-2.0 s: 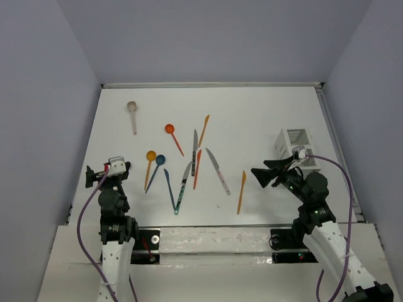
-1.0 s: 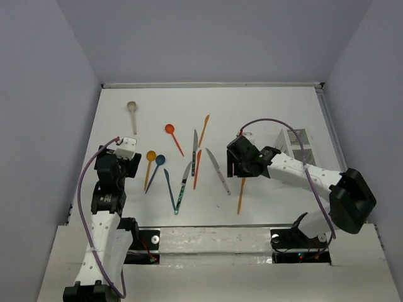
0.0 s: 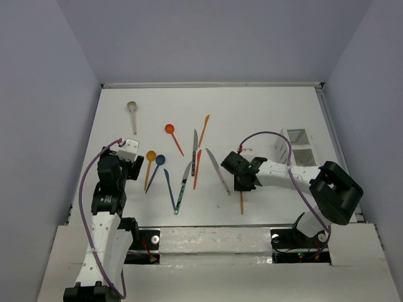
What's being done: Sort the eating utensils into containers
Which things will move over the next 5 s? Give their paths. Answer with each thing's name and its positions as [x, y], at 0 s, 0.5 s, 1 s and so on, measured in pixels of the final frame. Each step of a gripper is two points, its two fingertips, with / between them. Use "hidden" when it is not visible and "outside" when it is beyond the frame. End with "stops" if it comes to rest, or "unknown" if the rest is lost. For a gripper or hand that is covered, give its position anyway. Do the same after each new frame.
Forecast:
orange plastic knife: [241, 192] [262, 164] [286, 132] [299, 116] hidden hidden [292, 132] [292, 132] [292, 132] [292, 132] hidden
steel knife with pink handle: [218, 171] [218, 171] [218, 171] [218, 171] [218, 171] [218, 171] [218, 171] [217, 171] [250, 146] [307, 104] [302, 118]
robot's right gripper: [240, 189]/[240, 189] [249, 137]/[249, 137] [310, 97]/[310, 97] [300, 119]/[300, 119] [292, 116]/[307, 120] [225, 118]/[239, 115] [210, 173]/[221, 167] [216, 172]/[216, 172] [228, 141]/[228, 141] [309, 106]/[309, 106] [299, 123]/[299, 123]

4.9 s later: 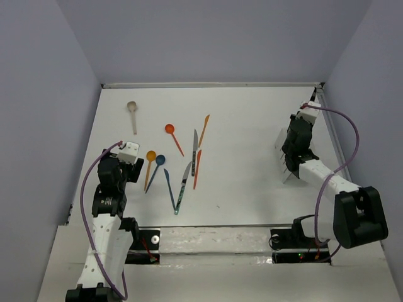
steel knife with pink handle: [302, 118] hidden [302, 130] [302, 130] [302, 130] [302, 130] [302, 130] [302, 130] [302, 130] hidden hidden
red-orange plastic knife: [197, 169] [197, 169] [197, 169] [197, 169] [197, 169] [197, 169] [206, 165] [224, 145] [247, 118] hidden hidden
robot's left gripper: [109, 159]/[131, 165] [109, 159]/[131, 165] [112, 158]/[134, 166] [119, 148]/[138, 156] [113, 148]/[134, 153] [111, 152]/[132, 156] stops
robot's right gripper: [304, 118]/[304, 119] [294, 121]/[305, 124] [262, 105]/[279, 107] [207, 156]/[218, 154] [195, 166]/[203, 164] [196, 165]/[201, 163] [205, 169]/[206, 169] [222, 170]/[222, 170] [307, 97]/[307, 97] [314, 107]/[314, 107] [302, 125]/[302, 125]

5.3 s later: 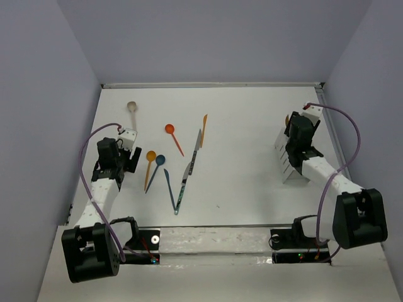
dark brown wooden spoon: [118, 174] hidden hidden [115, 171] [121, 146] [141, 129] [146, 131] [146, 129] [175, 126] [257, 136] hidden
robot's left gripper: [110, 153]/[131, 160] [100, 166]/[116, 176] [112, 178]/[117, 184] [113, 181]/[113, 181] [113, 146]/[113, 146] [148, 126]/[148, 126] [150, 132]/[150, 132] [150, 133]/[150, 133] [136, 127]/[157, 142] [122, 149]/[144, 158] [120, 148]/[142, 157]
robot's right gripper: [296, 123]/[307, 127] [290, 112]/[307, 117] [278, 113]/[295, 114] [281, 113]/[297, 114] [266, 113]/[280, 112] [175, 131]/[188, 122] [151, 126]/[159, 120] [144, 125]/[151, 121] [153, 124]/[153, 124] [285, 123]/[285, 123] [325, 141]/[325, 141]

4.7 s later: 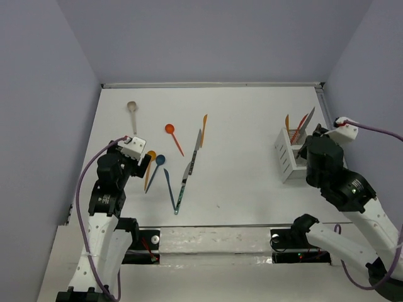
dark brown wooden spoon: [307, 143] hidden hidden [303, 154] stops
orange plastic knife: [203, 130] [203, 130] [203, 130] [203, 130] [203, 130] [203, 130] [203, 130] [203, 131] [214, 140] [225, 150] [223, 152]
steel knife with dark handle: [195, 152] [195, 152] [195, 152] [195, 152] [195, 152] [195, 152] [195, 152] [196, 151] [209, 163] [221, 174] [220, 176]
robot's left gripper: [121, 149]/[143, 158] [121, 151]/[143, 160] [121, 151]/[143, 160] [121, 151]/[143, 160] [116, 153]/[138, 161] [111, 158]/[133, 163] stops
robot's right gripper: [310, 135]/[310, 136] [319, 139]/[320, 139] [311, 148]/[311, 148] [313, 126]/[328, 136] [208, 111]/[222, 109] [195, 128]/[204, 126] [200, 125]/[209, 124] [202, 128]/[206, 127] [210, 133]/[212, 133] [223, 150]/[224, 150] [221, 149]/[224, 148]

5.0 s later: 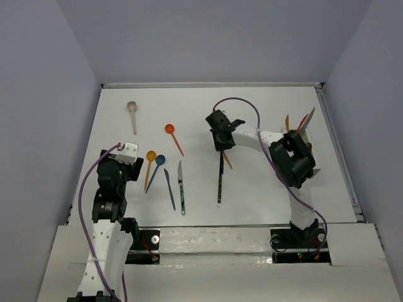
orange plastic knife: [223, 152] [224, 150] [238, 124] [280, 105] [300, 111] hidden [290, 126] [290, 126] [290, 126] [290, 126] hidden
steel knife with dark handle: [220, 176] [220, 177] [220, 177] [220, 177] [220, 177] [220, 177] [220, 177] [220, 177] [220, 177] [216, 175] [297, 99]
robot's right gripper: [221, 149]/[224, 148] [224, 147]/[224, 147] [237, 124]/[237, 124] [290, 98]/[290, 98] [304, 110]/[304, 110] [295, 124]/[295, 124] [295, 114]/[307, 118] [212, 153]/[227, 151] [210, 187]/[224, 184] [217, 180]/[217, 180] [281, 103]/[281, 103]

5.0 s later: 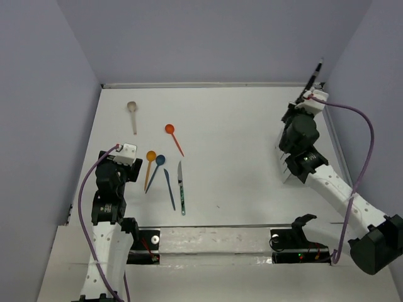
steel knife with dark handle: [303, 93] [307, 114] [303, 123] [303, 130] stops
beige spoon: [133, 116] [133, 116] [133, 116] [133, 116] [133, 116] [133, 116] [133, 116] [133, 115] [130, 106] [127, 113] [128, 120]
robot's left gripper: [107, 158]/[130, 163] [108, 158]/[131, 163] [108, 158]/[131, 163] [108, 158]/[131, 163] [117, 162]/[137, 171] [123, 112]/[136, 116] [128, 106]/[141, 108] [133, 118]/[134, 118] [131, 108]/[131, 108] [121, 115]/[121, 115] [134, 127]/[134, 127]
robot's right gripper: [294, 101]/[294, 101] [310, 121]/[310, 121] [302, 125]/[303, 125] [299, 117]/[314, 123] [211, 114]/[222, 111] [208, 158]/[218, 155] [214, 166]/[224, 163] [215, 166]/[225, 163] [220, 158]/[230, 155] [179, 156]/[190, 139] [133, 158]/[143, 145]

